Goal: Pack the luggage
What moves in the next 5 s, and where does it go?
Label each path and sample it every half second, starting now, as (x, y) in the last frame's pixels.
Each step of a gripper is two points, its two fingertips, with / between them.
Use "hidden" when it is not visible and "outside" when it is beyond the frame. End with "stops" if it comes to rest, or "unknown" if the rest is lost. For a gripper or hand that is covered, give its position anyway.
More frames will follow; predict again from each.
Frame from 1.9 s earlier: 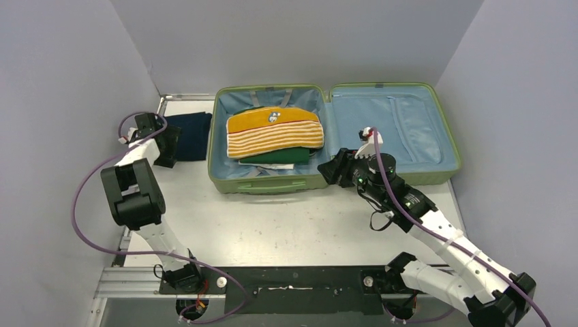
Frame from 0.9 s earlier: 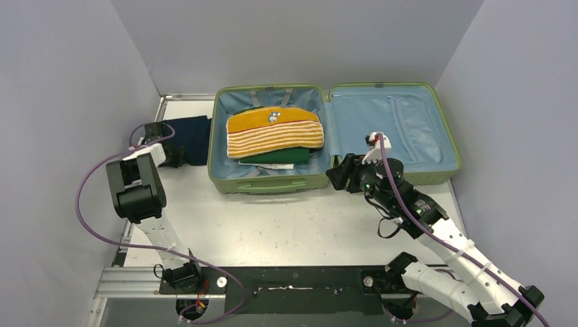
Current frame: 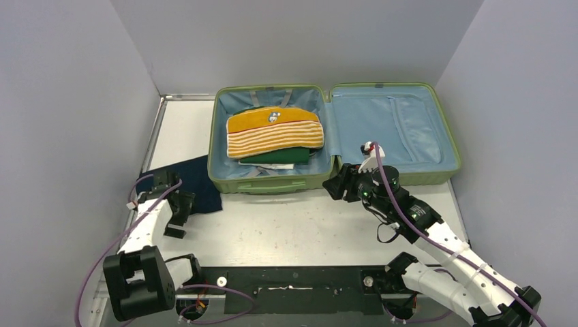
navy blue folded garment: (181, 187) (182, 187) (178, 175) (179, 174) (181, 174) (167, 151) (188, 128) (233, 100) (257, 88) (262, 89) (265, 91)
robot's left gripper: (185, 232)/(192, 208) (183, 219)/(185, 194) (183, 202)/(181, 191) (181, 197)/(181, 197) (166, 176)/(166, 176) (153, 137)/(153, 136) (179, 108)/(179, 108) (221, 73)/(221, 73) (245, 72)/(245, 72) (253, 76)/(253, 76) (261, 75)/(261, 75)
robot's right gripper: (324, 183)/(335, 182) (324, 185)/(336, 183) (324, 187)/(336, 185) (325, 188)/(336, 186) (324, 188)/(335, 187) (323, 188)/(335, 186) (321, 188)/(332, 186) (313, 179)/(325, 177) (310, 124)/(317, 135) (291, 109)/(285, 129) (278, 101)/(269, 122)

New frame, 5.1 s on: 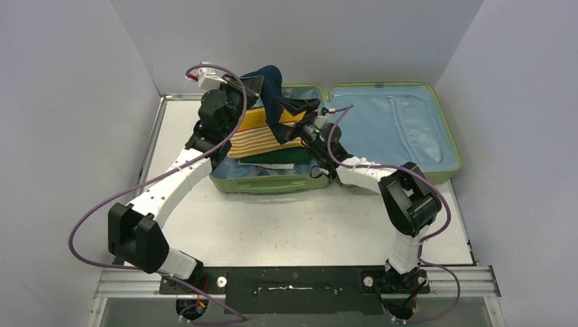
navy blue folded garment: (266, 91) (265, 95) (269, 90) (272, 88) (273, 90) (275, 109) (278, 115) (278, 122) (276, 128) stops
robot's left gripper: (260, 75)/(260, 75) (256, 80)/(256, 80) (252, 84)/(252, 84) (252, 87)/(252, 86) (255, 81)/(255, 81) (258, 110)/(258, 110) (263, 112)/(263, 112) (248, 142)/(263, 135) (231, 132)/(247, 121) (236, 148)/(250, 135) (246, 145)/(247, 144)
robot's right gripper: (277, 97)/(267, 118) (276, 102)/(273, 108) (285, 90)/(285, 91) (290, 87)/(290, 87) (290, 87)/(290, 87) (293, 111)/(294, 111) (297, 106)/(297, 106) (303, 125)/(316, 130) (301, 112)/(320, 118) (292, 124)/(310, 129) (293, 127)/(310, 132)

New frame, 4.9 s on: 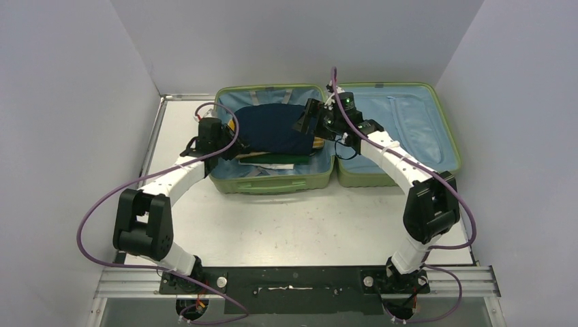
robot's left gripper: (245, 146)/(247, 144) (260, 127)/(260, 127) (237, 143)/(253, 137) (227, 130)/(246, 117) (245, 137)/(251, 132) (267, 119)/(267, 119) (252, 119)/(252, 119) (231, 133)/(251, 127) (235, 146)/(253, 138) stops
robot's right gripper: (293, 126)/(310, 132) (295, 125)/(312, 130) (297, 132)/(313, 137) (298, 128)/(315, 132) (301, 128)/(318, 132) (302, 128)/(318, 132) (303, 128)/(320, 133) (304, 128)/(321, 134) (302, 135)/(315, 141) (307, 131)/(307, 131) (312, 126)/(315, 127)

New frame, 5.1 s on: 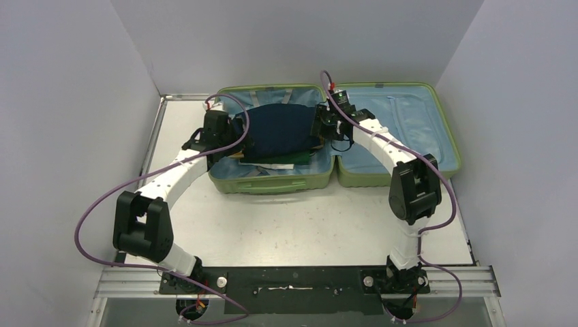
robot's left gripper: (233, 148)/(251, 140) (226, 141)/(243, 132) (243, 128)/(244, 127) (250, 141)/(250, 141) (239, 114)/(244, 111) (251, 154)/(252, 153) (215, 135)/(232, 127) (181, 171)/(205, 156) (185, 171)/(210, 157) (189, 173)/(214, 161) (190, 172)/(215, 160)
robot's right gripper: (310, 133)/(323, 135) (293, 115)/(301, 117) (301, 133)/(305, 136) (297, 122)/(304, 125) (301, 117)/(309, 120) (316, 123)/(328, 126) (371, 117)/(396, 132) (398, 150)/(414, 172) (410, 152)/(420, 175) (409, 162)/(417, 176) (415, 169)/(416, 170)

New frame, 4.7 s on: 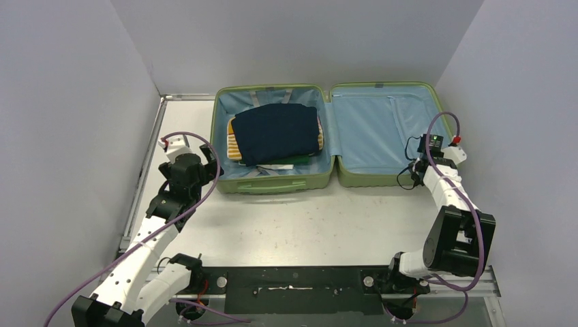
navy blue folded garment: (275, 132) (274, 132) (271, 135) (270, 136) (271, 135) (279, 136) (288, 137) (293, 145) (293, 150) stops
green suitcase with blue lining: (332, 137) (333, 134) (330, 128) (329, 125) (335, 128) (340, 133) (343, 138) (349, 145) stops
yellow striped garment: (275, 132) (274, 132) (271, 135) (269, 136) (271, 135) (278, 136) (287, 137) (291, 145) (291, 150) stops
dark green folded garment: (274, 142) (273, 142) (270, 145) (268, 146) (270, 145) (278, 145) (288, 146) (293, 155) (293, 161) stops
robot's left gripper: (189, 172)/(214, 160) (192, 172)/(217, 160) (186, 173)/(208, 158) (194, 165)/(212, 149) (205, 168)/(209, 165) (224, 170)/(226, 169) (230, 178)/(232, 177) (235, 189)/(237, 188) (224, 178)/(242, 173) (210, 174)/(231, 167) (210, 177)/(229, 170)
robot's right gripper: (415, 173)/(415, 174) (420, 154)/(422, 155) (409, 138)/(412, 140) (391, 129)/(398, 131) (353, 123)/(354, 123) (347, 123)/(347, 123) (373, 107)/(399, 117) (410, 123)/(427, 144) (440, 146)/(451, 168) (446, 151)/(456, 174) (454, 155)/(464, 179)

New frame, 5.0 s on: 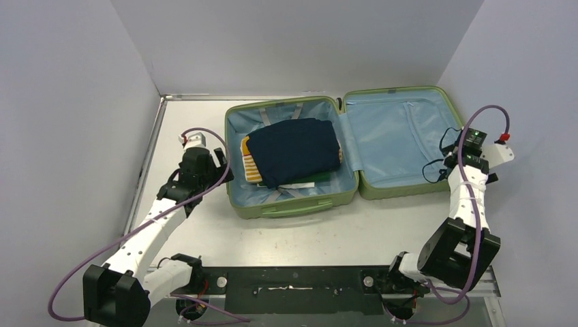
green suitcase with blue lining: (349, 150) (349, 150) (349, 150) (348, 144) (349, 138) (348, 135) (347, 132) (343, 129) stops
dark green folded garment: (293, 162) (293, 162) (293, 162) (291, 161) (285, 162) stops
robot's left gripper: (210, 177)/(230, 170) (209, 179)/(229, 171) (209, 179)/(229, 172) (210, 180)/(229, 172) (210, 180)/(230, 172) (233, 162)/(251, 154) (281, 120)/(297, 112) (314, 101)/(330, 91) (366, 73)/(379, 59) (361, 91)/(375, 77) (334, 125)/(347, 124)
robot's right gripper: (453, 159)/(463, 182) (454, 170)/(461, 186) (455, 179)/(455, 179) (456, 160)/(457, 161) (456, 145)/(457, 146) (452, 144)/(455, 146) (445, 134)/(449, 136) (428, 114)/(435, 116) (413, 108)/(420, 109) stops

